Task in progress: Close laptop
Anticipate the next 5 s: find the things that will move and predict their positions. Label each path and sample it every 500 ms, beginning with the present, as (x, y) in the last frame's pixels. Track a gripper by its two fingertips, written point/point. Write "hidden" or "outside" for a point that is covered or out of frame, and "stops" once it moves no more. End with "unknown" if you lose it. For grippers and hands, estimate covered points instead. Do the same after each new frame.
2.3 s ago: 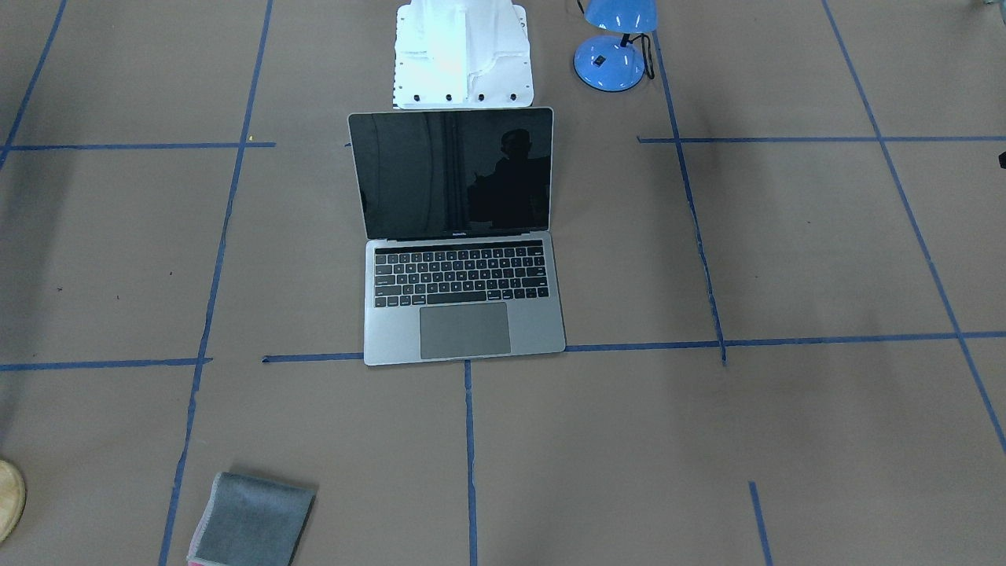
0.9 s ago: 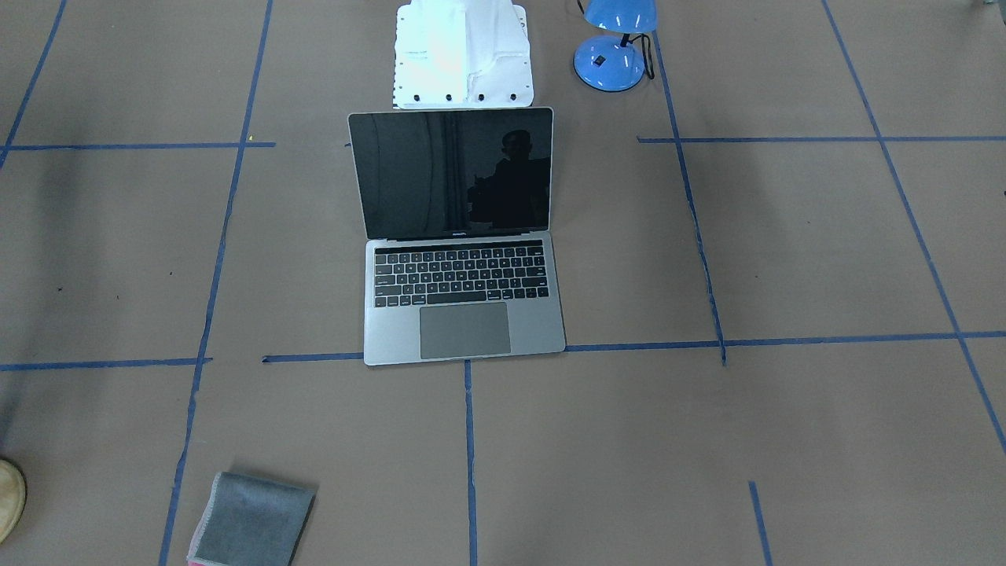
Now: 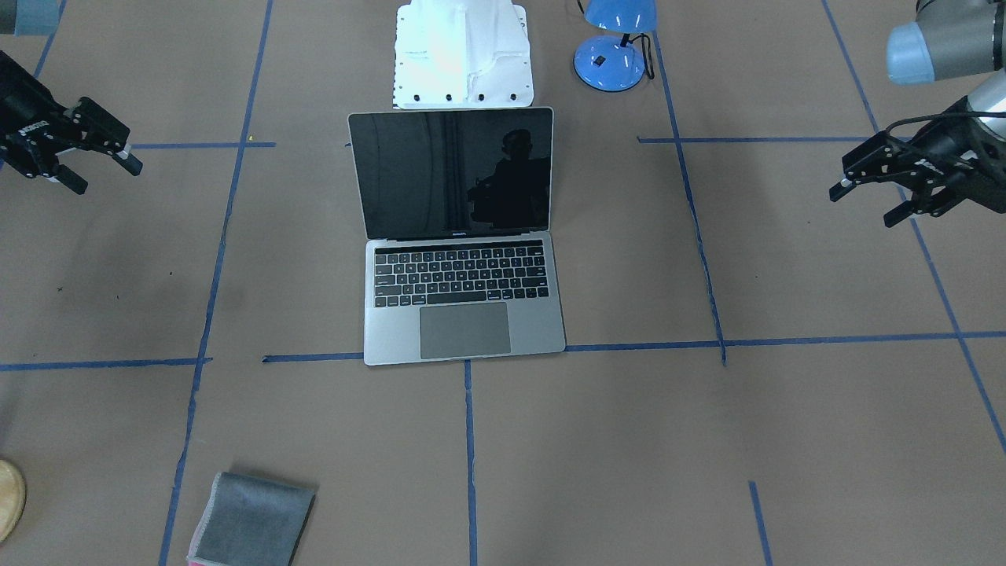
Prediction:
robot's left gripper: (887, 223)/(836, 199) (781, 203)/(738, 175) (698, 179)/(660, 148) (650, 158)/(624, 133) (582, 142)/(582, 142) (565, 138)/(565, 138) (550, 122)/(549, 122) (530, 102)/(530, 101) (531, 109)/(530, 109) (531, 108)/(530, 108) (537, 119)/(537, 118)
robot's right gripper: (136, 173)/(84, 191) (201, 156)/(161, 175) (261, 137)/(233, 153) (323, 132)/(314, 137) (347, 130)/(347, 130) (364, 125)/(364, 125) (364, 126)/(364, 126) (360, 132)/(360, 132) (357, 135)/(357, 135) (355, 140)/(355, 140) (357, 153)/(357, 153)

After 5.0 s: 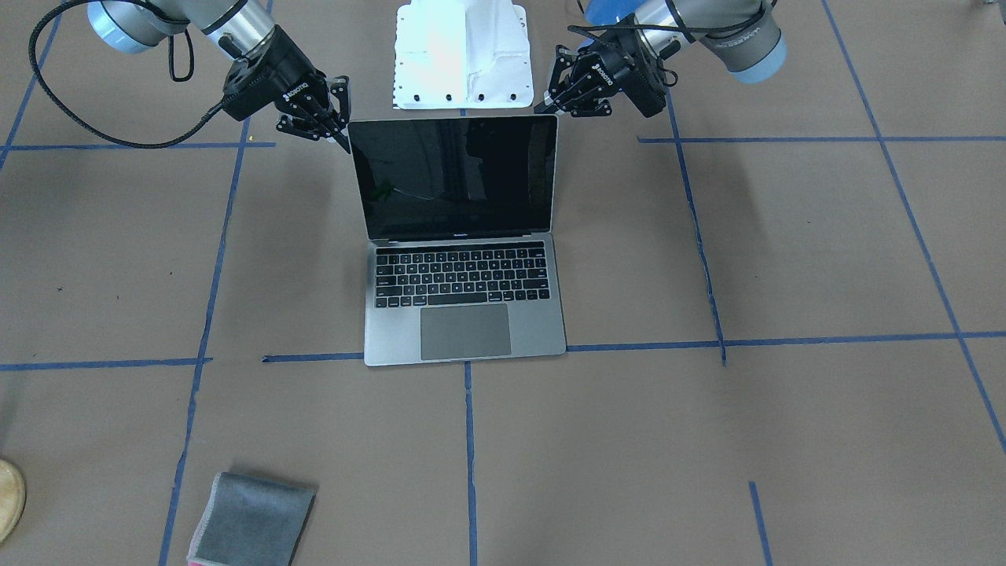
silver laptop: (459, 241) (463, 243) (465, 248) (465, 257) (465, 266) (466, 284) (467, 305) stops
robot's left gripper: (537, 119)/(537, 118) (543, 127)/(543, 126) (545, 130)/(545, 130) (542, 143)/(541, 143) (548, 160)/(548, 159) (549, 178)/(549, 178) (549, 213)/(548, 212) (550, 276)/(550, 276) (563, 337)/(562, 337) (567, 345)/(565, 345) (646, 331)/(599, 331)
robot's right gripper: (357, 153)/(357, 153) (362, 150)/(362, 150) (362, 143)/(362, 143) (369, 149)/(369, 149) (374, 167)/(374, 167) (380, 202)/(380, 202) (379, 247)/(379, 247) (381, 298)/(381, 298) (385, 332)/(385, 332) (379, 336)/(378, 336) (336, 346)/(301, 345)

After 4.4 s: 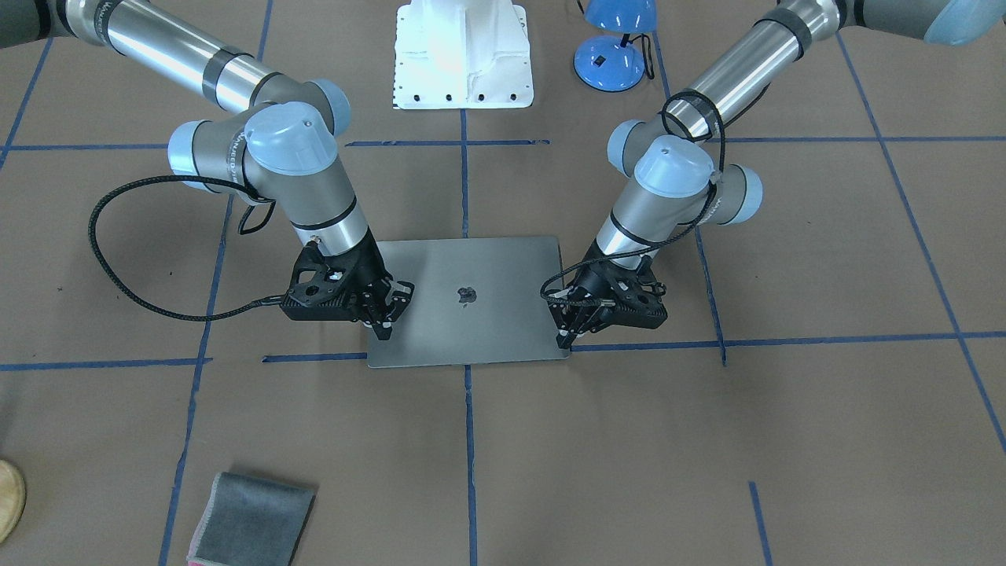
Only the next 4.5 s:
robot's left gripper: (564, 346)/(562, 346) (631, 335)/(591, 336) (776, 307)/(712, 301) outside/(947, 267) outside/(997, 206) outside outside stops
robot's right gripper: (383, 335)/(382, 335) (346, 345)/(318, 344) (217, 327)/(146, 332) outside outside stops

